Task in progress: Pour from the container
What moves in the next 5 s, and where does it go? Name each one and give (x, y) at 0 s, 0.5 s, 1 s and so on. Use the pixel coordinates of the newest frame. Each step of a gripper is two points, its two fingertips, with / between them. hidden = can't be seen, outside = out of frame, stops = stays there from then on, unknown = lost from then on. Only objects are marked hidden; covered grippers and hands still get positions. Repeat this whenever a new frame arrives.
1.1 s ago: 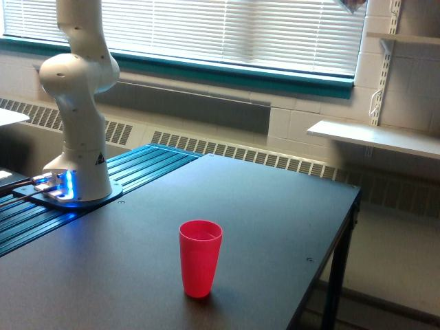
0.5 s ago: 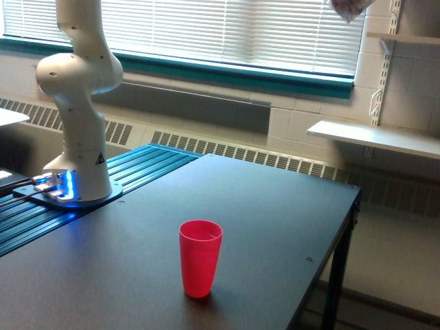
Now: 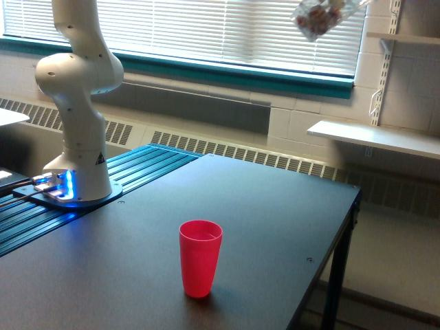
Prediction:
clear plastic cup: (329, 10) (302, 34) (264, 71) (232, 96) (213, 125) (204, 151) (206, 168) (207, 174) (202, 174) (197, 173) (199, 176)
wrapped candies: (318, 20) (287, 47) (250, 81) (220, 104) (204, 131) (200, 153) (207, 166) (210, 173) (205, 176) (200, 179) (201, 183)
gripper: (333, 1)/(335, 2) (300, 33)/(302, 34) (259, 73)/(262, 73) (227, 98)/(231, 98) (204, 131)/(208, 130) (201, 150)/(205, 150) (206, 164)/(210, 164) (208, 169)/(212, 169) (204, 169)/(208, 169) (202, 167)/(205, 167) (200, 171)/(204, 171)

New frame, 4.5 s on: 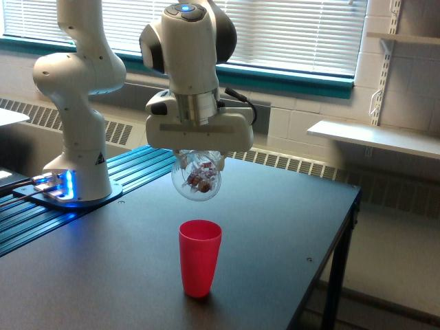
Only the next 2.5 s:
clear plastic cup: (197, 173) (199, 176) (200, 179) stops
wrapped candies: (200, 179) (201, 183) (203, 187) (203, 189) hidden hidden

